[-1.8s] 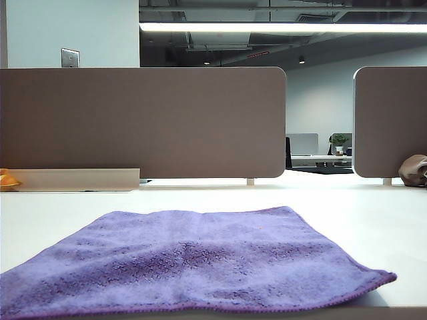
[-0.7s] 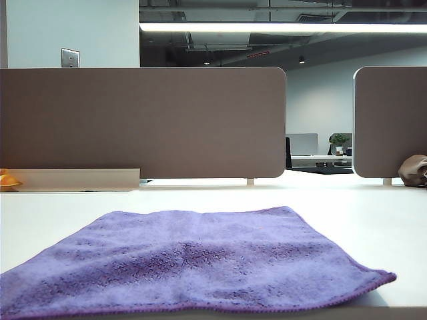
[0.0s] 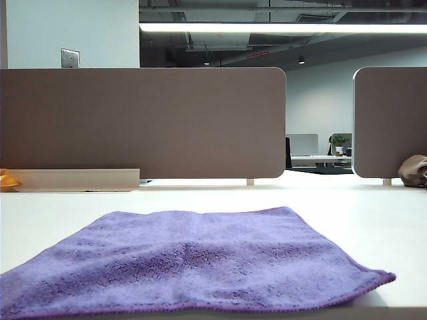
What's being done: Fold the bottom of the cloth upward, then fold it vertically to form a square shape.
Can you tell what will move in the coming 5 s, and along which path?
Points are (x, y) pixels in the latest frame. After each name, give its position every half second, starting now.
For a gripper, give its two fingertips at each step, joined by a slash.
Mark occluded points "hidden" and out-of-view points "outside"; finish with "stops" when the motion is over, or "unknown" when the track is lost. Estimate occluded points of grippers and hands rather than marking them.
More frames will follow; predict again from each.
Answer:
robot's right gripper: outside outside outside outside outside outside (376, 129)/(398, 150) (358, 189)/(401, 221) (362, 211)/(406, 241) (365, 242)/(410, 270) (351, 244)/(396, 274)

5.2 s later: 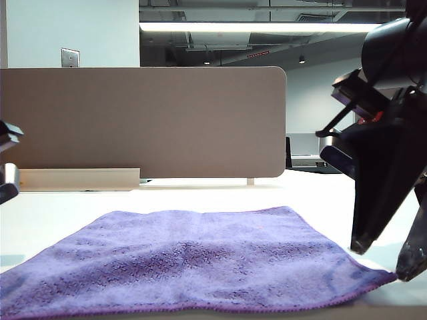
robot's left gripper: outside outside outside outside/(4, 281) outside outside outside outside outside outside (14, 261)/(18, 257)
robot's right gripper: (349, 242)/(393, 272) (347, 239)/(391, 271) (349, 241)/(380, 264) (369, 266)/(401, 289) (364, 265)/(396, 289) (358, 260)/(390, 285) (358, 263)/(376, 277) (343, 254)/(373, 278) (353, 264)/(371, 277) (356, 265)/(359, 268) (339, 242)/(342, 245)

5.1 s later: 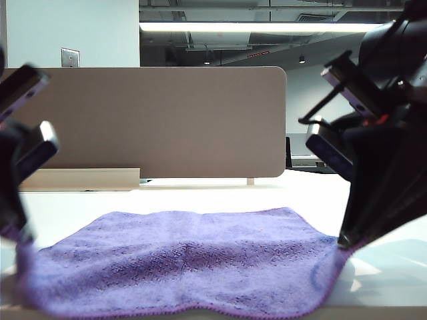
purple cloth: (187, 261) (188, 235) (188, 216) (188, 213) (185, 208) (174, 215) (172, 219) (172, 219) (172, 219) (172, 219) (177, 218)
robot's left gripper: (28, 243)/(32, 239) (83, 174)/(87, 171) (82, 165)/(85, 162) (93, 153)/(95, 151) (103, 161)/(105, 158) (88, 161)/(97, 146) (92, 153)/(103, 134) (96, 150)/(106, 131) (104, 131)/(105, 128) (104, 138)/(106, 136) (101, 142)/(103, 139)
robot's right gripper: (336, 235)/(339, 238) (298, 192)/(300, 194) (296, 158)/(298, 160) (275, 156)/(277, 158) (262, 146)/(263, 148) (258, 142)/(280, 171) (260, 145)/(282, 172) (271, 164)/(299, 192) (263, 179)/(292, 209) (255, 192)/(283, 223) (248, 188)/(249, 190)

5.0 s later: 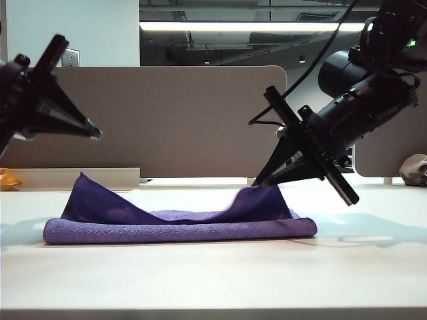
purple cloth: (177, 218) (201, 213) (199, 221) (199, 221) (199, 221) (198, 221) (196, 221) (190, 219) (182, 215) (169, 211) (153, 205)
robot's left gripper: (101, 138)/(102, 135) (98, 113)/(99, 110) (96, 117)/(97, 114) (92, 124)/(94, 122) (92, 125)/(94, 122) (92, 125)/(94, 122) (91, 127)/(93, 124) (91, 127)/(93, 124) (96, 117)/(97, 114) (94, 84)/(95, 81) (88, 48)/(89, 45)
robot's right gripper: (248, 186)/(249, 188) (269, 174)/(270, 175) (274, 163)/(291, 189) (307, 193)/(341, 220) (283, 197)/(321, 227) (294, 214)/(319, 232) (290, 224)/(304, 236) (283, 216)/(285, 218) (227, 168)/(229, 170) (192, 171)/(193, 173) (152, 133)/(153, 135)

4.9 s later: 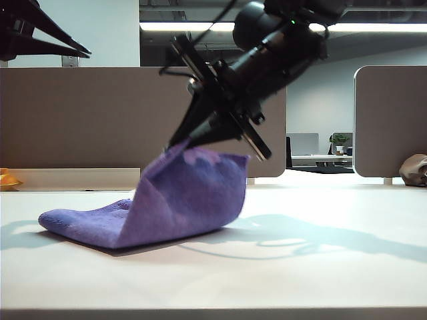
purple cloth: (157, 205) (139, 205) (126, 206) (115, 206) (104, 207) (107, 222) (110, 222) (135, 224) (165, 228) (190, 234) (196, 235)
robot's left gripper: (90, 57)/(91, 54) (80, 11)/(81, 7) outside outside outside outside outside outside outside outside outside
robot's right gripper: (160, 148)/(162, 151) (124, 148)/(126, 150) (87, 147)/(89, 149) (75, 153)/(76, 156) (58, 133)/(73, 157) (56, 116)/(87, 167) (106, 181)/(153, 214) (134, 202)/(185, 225) (164, 218)/(216, 234) (204, 233)/(257, 241) (196, 205)/(237, 208)

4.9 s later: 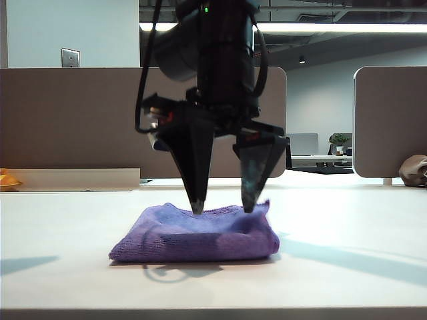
purple cloth: (195, 235) (196, 235) (197, 235) (197, 235) (197, 235) (197, 235) (197, 235) (197, 235) (197, 235) (196, 232) (195, 225)
robot's left gripper: outside outside outside (24, 29)/(25, 27) (125, 98)/(126, 97) (133, 167)/(134, 165) (152, 172)/(158, 165) (153, 211)/(162, 202) (162, 221)/(171, 212) (167, 216)/(169, 214) (180, 186)/(181, 185)
robot's right gripper: (190, 210)/(242, 214) (228, 159)/(235, 159) (239, 92)/(241, 92) (254, 69)/(259, 74) (246, 110)/(251, 115) (242, 159)/(254, 170) (254, 180)/(271, 193) (254, 180)/(274, 195) (249, 175)/(269, 192) stops

